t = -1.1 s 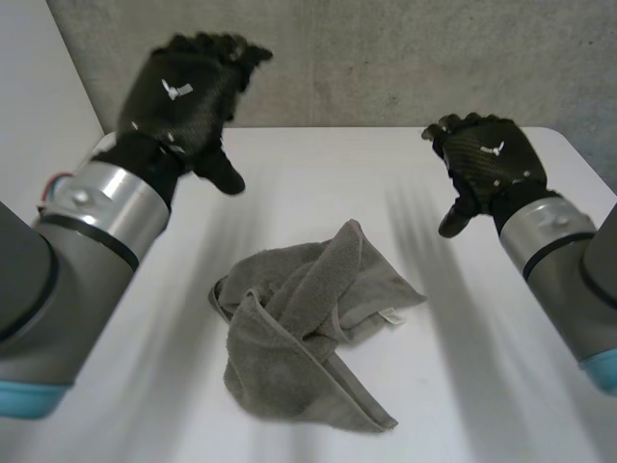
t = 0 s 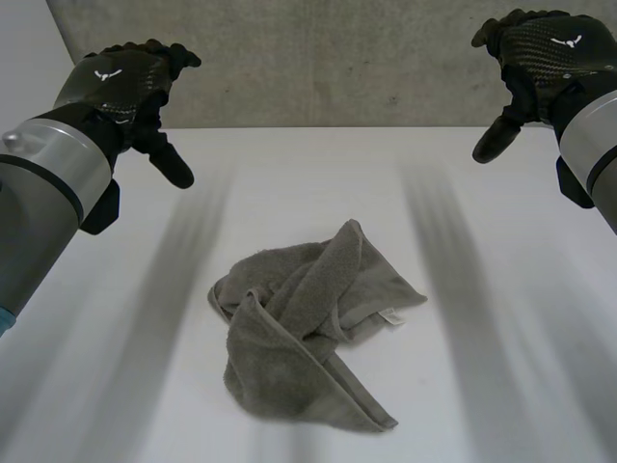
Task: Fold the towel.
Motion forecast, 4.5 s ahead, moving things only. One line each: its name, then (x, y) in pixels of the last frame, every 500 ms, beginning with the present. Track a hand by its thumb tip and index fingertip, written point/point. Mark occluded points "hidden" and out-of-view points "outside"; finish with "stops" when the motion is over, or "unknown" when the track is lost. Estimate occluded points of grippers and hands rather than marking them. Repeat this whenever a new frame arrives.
gray terry towel: (307, 325) (307, 325) (329, 314) (351, 303) (359, 304) (362, 309) (364, 309) (367, 307) (370, 256) (372, 205)
left robot hand: (188, 183)/(199, 64) (194, 309)/(228, 251) (214, 321)/(253, 255) (234, 332)/(278, 260) (237, 331)/(271, 272) (236, 326)/(256, 287) (241, 357)/(278, 292) (254, 311)/(275, 287) (236, 212)/(253, 190) (218, 114)/(231, 93)
right robot hand: (478, 158)/(474, 44) (399, 339)/(356, 240) (433, 315)/(404, 253) (468, 292)/(451, 267) (470, 296)/(459, 279) (466, 308)/(456, 291) (467, 310)/(455, 292) (466, 304)/(456, 288) (468, 197)/(457, 179) (469, 90)/(458, 70)

